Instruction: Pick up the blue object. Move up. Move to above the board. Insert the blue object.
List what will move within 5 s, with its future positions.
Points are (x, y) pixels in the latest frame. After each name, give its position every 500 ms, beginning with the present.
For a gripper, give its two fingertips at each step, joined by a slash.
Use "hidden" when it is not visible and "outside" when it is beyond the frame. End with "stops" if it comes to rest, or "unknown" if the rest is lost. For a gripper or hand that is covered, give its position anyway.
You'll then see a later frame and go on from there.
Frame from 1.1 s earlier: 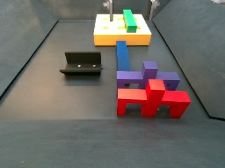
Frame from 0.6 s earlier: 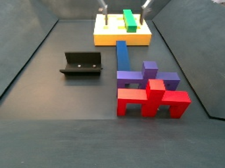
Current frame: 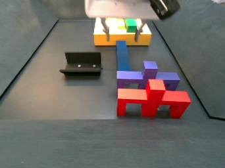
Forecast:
blue rectangular bar: (123, 58) (123, 58) (123, 58) (123, 58) (125, 59) (125, 58) (124, 58) (126, 51) (129, 26) (134, 1) hidden
gripper: (108, 39)/(134, 40) (109, 51)/(133, 52) (111, 57)/(134, 58) (111, 60)/(134, 61) (118, 61)/(128, 62) (118, 61)/(128, 61) (118, 59)/(128, 60) (119, 52)/(129, 53) (120, 22)/(133, 23) outside outside

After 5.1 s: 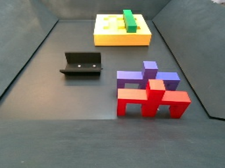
blue rectangular bar: hidden hidden hidden (115, 0) (114, 5) (113, 13) (114, 18) (114, 20) (113, 21) stops
gripper: outside outside outside outside (106, 5)/(115, 5) (107, 15)/(116, 15) (108, 19)/(116, 19) (109, 20)/(117, 21) stops

